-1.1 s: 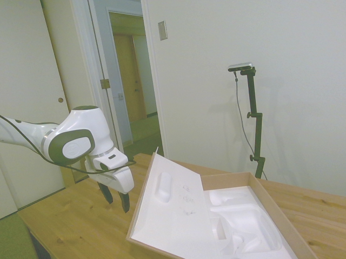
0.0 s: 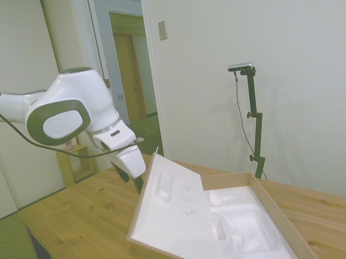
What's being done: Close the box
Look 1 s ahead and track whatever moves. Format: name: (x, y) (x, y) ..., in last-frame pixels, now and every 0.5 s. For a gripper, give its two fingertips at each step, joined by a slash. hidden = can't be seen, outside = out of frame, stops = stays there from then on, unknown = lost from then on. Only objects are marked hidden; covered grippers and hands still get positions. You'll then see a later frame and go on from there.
brown cardboard box with hinged lid: (217, 217) (248, 217) (256, 220)
robot gripper: (142, 195)/(126, 182) (194, 174)/(178, 157) (210, 181)/(193, 165)

